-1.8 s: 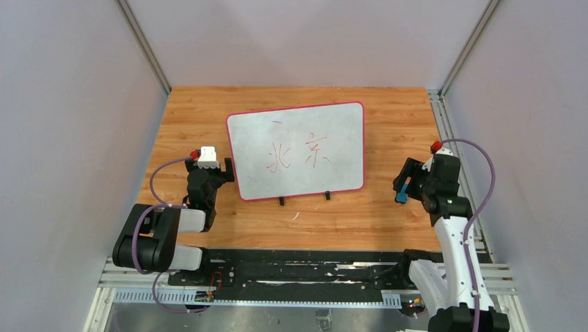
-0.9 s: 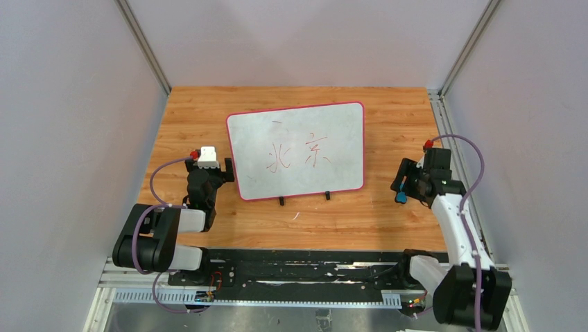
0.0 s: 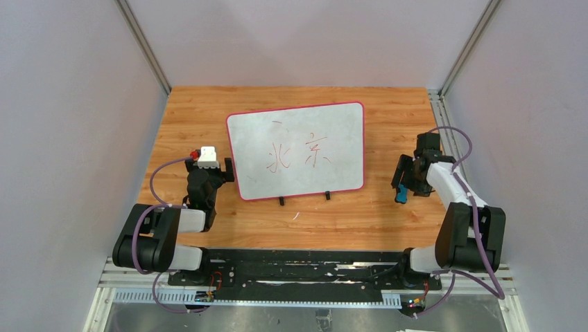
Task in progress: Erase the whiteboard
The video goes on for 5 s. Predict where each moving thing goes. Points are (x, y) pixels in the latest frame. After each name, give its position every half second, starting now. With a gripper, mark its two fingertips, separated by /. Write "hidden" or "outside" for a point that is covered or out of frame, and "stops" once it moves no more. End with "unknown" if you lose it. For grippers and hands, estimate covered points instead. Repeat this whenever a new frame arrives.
small blue eraser: (401, 193) (401, 193) (401, 193) (401, 192) (399, 192) (392, 177) (387, 160) (351, 170) stops
robot's left gripper: (203, 161)/(228, 161) (203, 161)/(228, 161) (203, 161)/(228, 161) (203, 161)/(228, 161) (203, 161)/(228, 161) (203, 161)/(228, 161) (203, 161)/(228, 161) (203, 161)/(228, 161) (198, 157)/(224, 157) (188, 149)/(215, 152) (201, 138)/(223, 144)
robot's right gripper: (395, 187)/(413, 194) (392, 183)/(409, 189) (395, 188)/(408, 194) (397, 193)/(405, 196) (398, 193)/(403, 195) (390, 180)/(394, 181) (380, 164)/(384, 164) (351, 175)/(355, 174) (350, 173)/(354, 172) stops

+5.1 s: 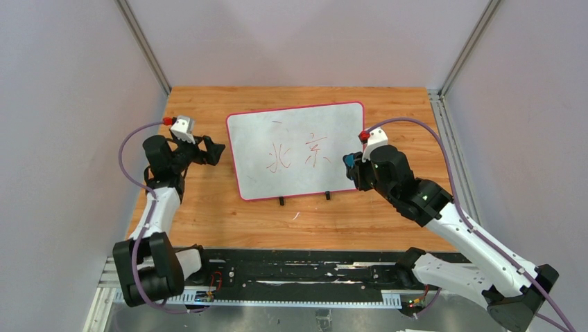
small blue eraser: (351, 166) (351, 166) (350, 166) (350, 166) (350, 166) (352, 165) (351, 162) (339, 149) (327, 136) (318, 128) (302, 128)
robot's left gripper: (202, 138)/(224, 145) (218, 141)/(229, 149) (223, 141)/(231, 150) (231, 135)/(238, 144) (239, 133)/(244, 141) (242, 137)/(243, 139) stops
robot's right gripper: (352, 171)/(356, 169) (352, 171)/(356, 169) (351, 171)/(356, 170) (351, 171)/(355, 170) (352, 171)/(356, 170) (353, 170)/(357, 169) (355, 169)/(359, 167) (346, 154)/(350, 152) (329, 136)/(332, 135) (321, 133)/(325, 131) (304, 134)/(307, 132)

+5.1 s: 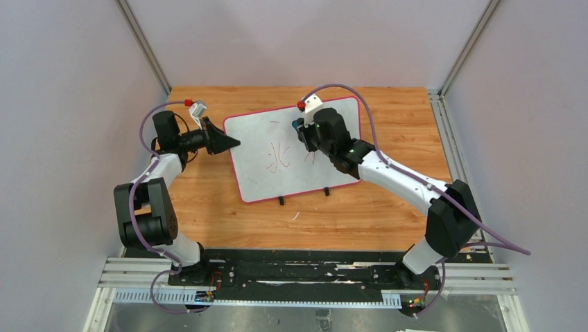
small blue eraser: (300, 128) (320, 125) (326, 127) (305, 143) (315, 137) (311, 137) (300, 140) (325, 139) (320, 144) (309, 148) (333, 141)
robot's right gripper: (301, 134)/(305, 132) (314, 131)/(317, 129) (335, 129)/(339, 128) (305, 148)/(309, 146) (328, 135)/(331, 134) (327, 137)/(330, 136) (294, 146)/(297, 145) (331, 142)/(334, 141) (319, 152)/(322, 151) (308, 155)/(311, 154) (336, 146)/(339, 145)

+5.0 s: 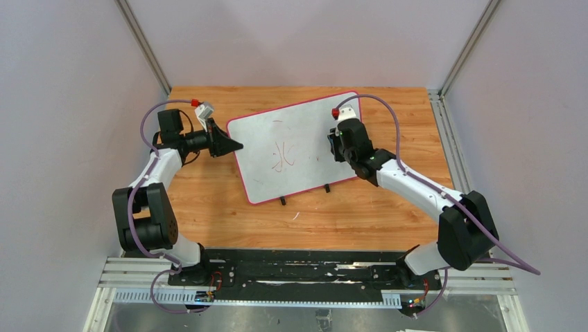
small blue eraser: (334, 141) (315, 156) (306, 161) (330, 149) (318, 150) (285, 155) (279, 153) (309, 132) (279, 140) (275, 147) (285, 151)
robot's right gripper: (336, 146)/(339, 146) (325, 155)/(328, 154) (308, 166)/(311, 164) (334, 153)/(337, 152) (331, 152)/(334, 151) (284, 160)/(287, 158) (277, 160)/(280, 158) (312, 137)/(315, 136) (290, 140)/(293, 139) (266, 153)/(269, 151) (310, 146)/(313, 145)

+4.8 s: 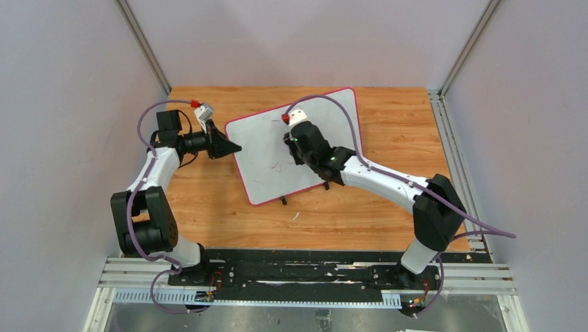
small blue eraser: (290, 145) (274, 163) (261, 178) (300, 157) (290, 160) (272, 168) (299, 157) (301, 156) (272, 168) (273, 166) (277, 163)
robot's right gripper: (294, 148)/(297, 147) (300, 152)/(303, 151) (265, 183)/(268, 182) (295, 165)/(298, 163) (309, 157)/(312, 156) (264, 180)/(267, 178) (294, 163)/(297, 162) (324, 155)/(326, 154) (276, 173)/(278, 171) (273, 173)/(275, 172) (287, 164)/(290, 163)

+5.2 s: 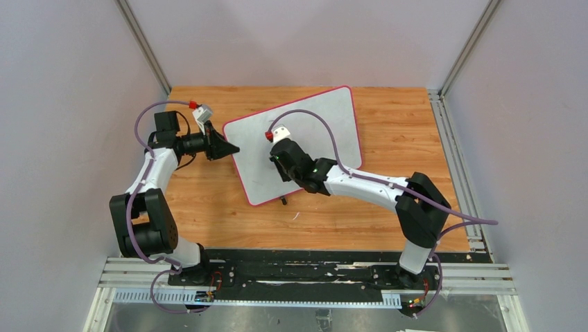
small blue eraser: (277, 162) (274, 164) (297, 157) (353, 150) (394, 177) (407, 190) stops
robot's left gripper: (238, 147)/(239, 148) (238, 147)/(239, 149) (240, 147)/(241, 149) (240, 147)/(241, 149) (240, 147)/(241, 148) (239, 146)/(241, 148) (239, 146)/(241, 148) (236, 142)/(241, 148) (225, 140)/(231, 148) (209, 153)/(212, 157) (202, 154)/(207, 158)
robot's right gripper: (280, 168)/(283, 166) (280, 168)/(282, 167) (298, 161)/(301, 160) (353, 150)/(356, 150) (413, 184)/(416, 185) (407, 190)/(410, 191) (403, 185)/(413, 190) (407, 178)/(418, 184) stops

